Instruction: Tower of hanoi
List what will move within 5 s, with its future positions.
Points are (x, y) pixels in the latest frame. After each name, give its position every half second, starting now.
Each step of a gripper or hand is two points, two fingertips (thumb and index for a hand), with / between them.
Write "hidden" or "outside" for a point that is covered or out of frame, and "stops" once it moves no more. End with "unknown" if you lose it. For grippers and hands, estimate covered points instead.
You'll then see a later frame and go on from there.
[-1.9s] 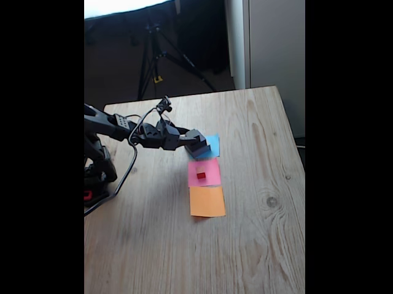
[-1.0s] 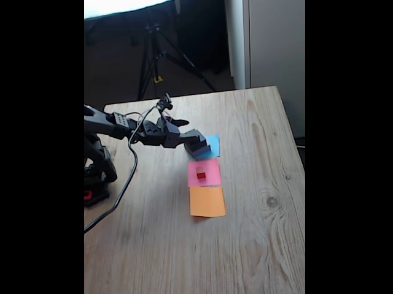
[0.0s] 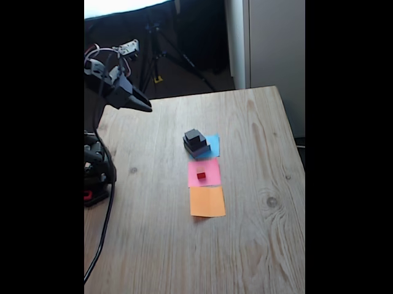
black robot gripper: (152, 111)/(152, 107) (142, 117)/(142, 113) (155, 152)/(157, 143) (168, 161)/(169, 149) (181, 170)/(181, 156) (193, 178)/(192, 161) (198, 179)/(196, 163) (205, 179)/(203, 164) (205, 178)/(204, 165) (205, 178)/(204, 168) (205, 177)/(205, 169)

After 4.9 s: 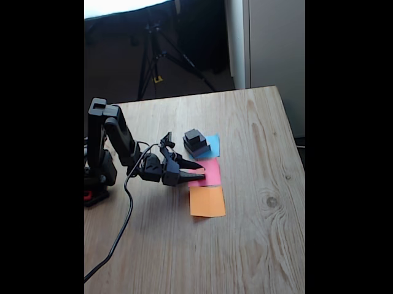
small red cube: (200, 173) (200, 171) (200, 161) (168, 124) (154, 107) (162, 111) (175, 121) (189, 130) stops
black robot gripper: (205, 177)/(205, 169) (205, 175)/(205, 167) (204, 165)/(203, 157) (173, 129)/(174, 123) (159, 111)/(159, 105) (167, 115)/(166, 108) (181, 124)/(178, 117) (194, 132)/(190, 126) (197, 134)/(192, 127) (196, 134)/(192, 126) (196, 132)/(191, 122)

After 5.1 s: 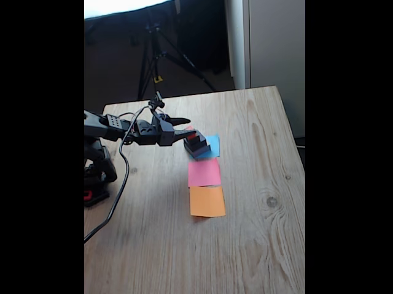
black robot gripper: (196, 132)/(191, 121) (198, 118)/(192, 104) (177, 113)/(176, 109) (158, 105)/(157, 101) (156, 116)/(156, 112) (163, 141)/(164, 135) (163, 160)/(165, 155) (164, 173)/(166, 169) (160, 177)/(162, 174) (155, 179)/(158, 177) (154, 180)/(156, 178)

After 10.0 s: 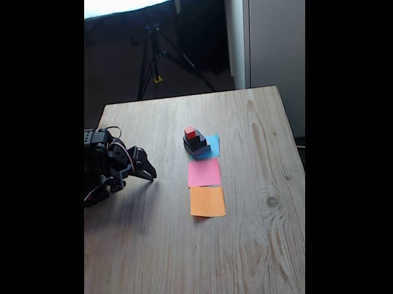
large dark grey block: (197, 147) (197, 147) (197, 147) (198, 147) (206, 151) (217, 157) hidden hidden hidden hidden hidden
human hand: outside (106, 134)/(124, 117) (156, 144)/(185, 138) (178, 150)/(216, 146) (194, 159)/(221, 153) (203, 180)/(231, 177) (199, 208)/(228, 205) (199, 212)/(229, 208) (196, 210)/(224, 208) (197, 212)/(228, 209) (200, 214)/(230, 209)

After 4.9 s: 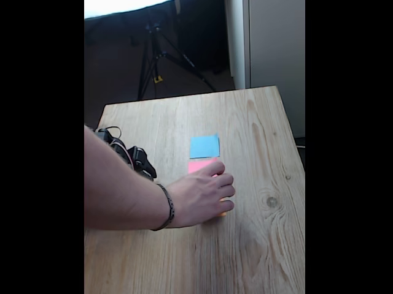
human hand: (200, 213)/(230, 208) (198, 215)/(227, 214) (197, 217)/(225, 221) (195, 216)/(222, 223) (193, 214)/(219, 222) (192, 212)/(216, 221) (184, 208)/(211, 214) (174, 207)/(201, 212) outside outside outside

